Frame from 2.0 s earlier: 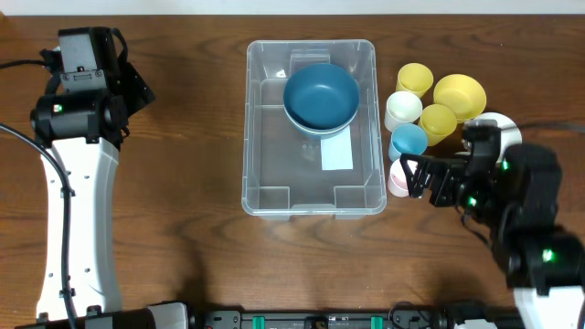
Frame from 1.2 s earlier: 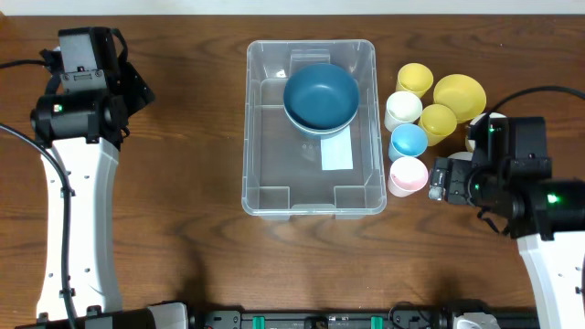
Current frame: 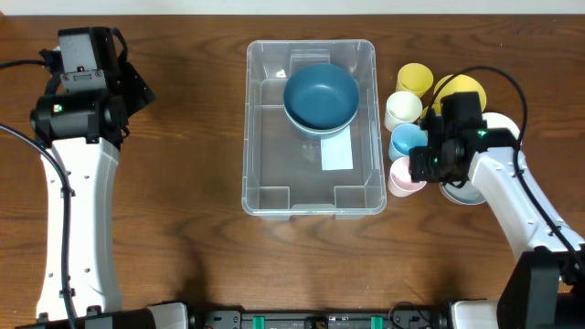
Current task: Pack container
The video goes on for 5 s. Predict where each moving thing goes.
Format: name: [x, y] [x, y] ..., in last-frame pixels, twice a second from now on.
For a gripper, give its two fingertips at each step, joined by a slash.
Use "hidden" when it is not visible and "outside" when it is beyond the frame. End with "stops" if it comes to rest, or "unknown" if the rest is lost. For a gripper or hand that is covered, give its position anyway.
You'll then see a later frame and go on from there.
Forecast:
pink cup: [407, 176] [406, 177] [404, 181] [416, 167] [393, 157] [322, 157] [291, 163] [274, 175] stops
robot's right gripper: [410, 171]/[432, 170] [413, 181]/[424, 181] [419, 181]/[419, 181] [435, 165]/[435, 165] [410, 151]/[410, 151] [330, 152]/[330, 152] [300, 155]/[300, 155] [285, 170]/[285, 170] [287, 174]/[287, 174] [284, 176]/[291, 173] [308, 134]/[321, 129]

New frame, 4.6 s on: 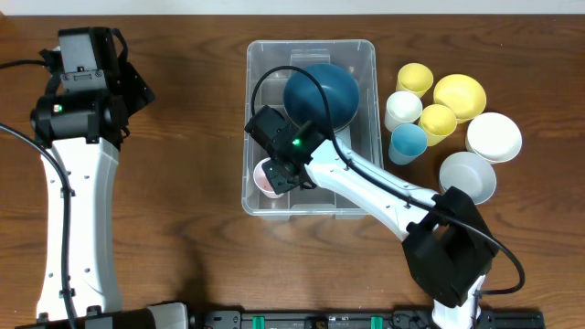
robot's right gripper: [284, 176]/[292, 172] [323, 126]/[342, 121] [450, 113]/[507, 123] [446, 131]/[494, 147] [418, 153]/[454, 166] [413, 149]/[437, 156] [411, 144]/[433, 151] [409, 145]/[429, 151] [414, 149]/[420, 151] [416, 150]/[418, 151] [421, 163]/[421, 163]

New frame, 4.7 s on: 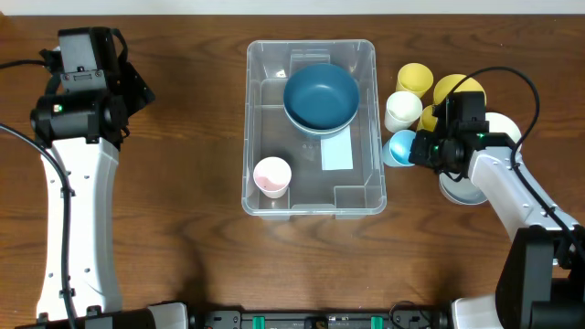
blue cup: [401, 149] [418, 147] [386, 136] [307, 154] [275, 170] [274, 172] stops
robot's right gripper: [417, 152]/[417, 152] [439, 148]/[439, 148] [404, 133]/[404, 133] [310, 144]/[310, 144] [287, 164]/[291, 162] [288, 167]/[318, 152] [448, 114]/[494, 125] [478, 121]/[519, 139] [459, 118]/[496, 133] [451, 122]/[483, 134] [442, 132]/[470, 142]

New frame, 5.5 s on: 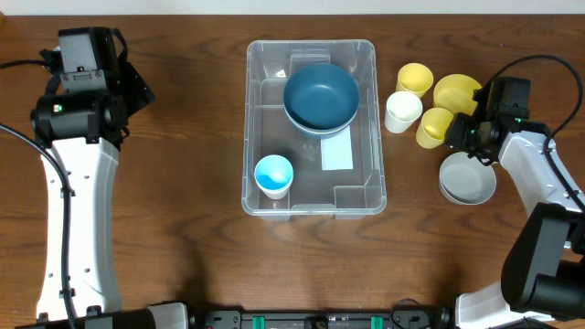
yellow cup: [435, 128] [435, 128] [433, 128] [429, 130] [427, 132] [417, 131] [403, 130] [388, 128] [302, 155] [275, 176] [271, 171]
robot's right gripper: [447, 133]/[464, 139] [446, 132]/[460, 137] [440, 131]/[451, 134] [443, 132]/[448, 133] [445, 133]/[446, 133] [448, 137]/[448, 137] [466, 126]/[466, 126] [405, 123]/[405, 123] [309, 146]/[309, 146] [294, 168]/[294, 168] [281, 159]/[297, 152]

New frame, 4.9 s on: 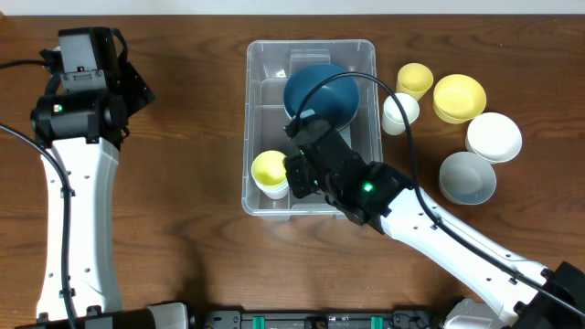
white cup: [400, 113] [400, 113] [400, 113] [400, 113] [400, 115] [391, 122] [373, 131] [340, 133] [312, 133] [301, 142] [294, 143]
robot's right gripper: [283, 162]/[299, 155] [305, 137]/[322, 132] [412, 106]/[432, 111] [408, 107]/[426, 113] [412, 119]/[416, 121] [418, 129]/[418, 129] [418, 128]/[418, 128] [351, 129]/[351, 129] [327, 134]/[327, 134] [316, 142]/[316, 142] [308, 142]/[319, 142]

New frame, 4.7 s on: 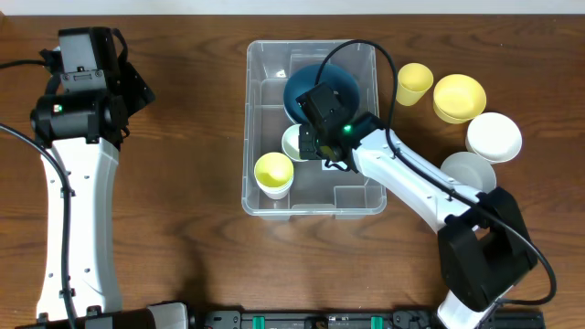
robot's right gripper: [314, 142]/[314, 142] [306, 141]/[318, 142] [304, 126]/[319, 125] [386, 103]/[408, 108] [450, 78]/[475, 82] [435, 81]/[471, 83] [426, 70]/[455, 80] [428, 82]/[453, 97] [421, 82]/[445, 95] [417, 86]/[434, 93] [417, 92]/[439, 101]

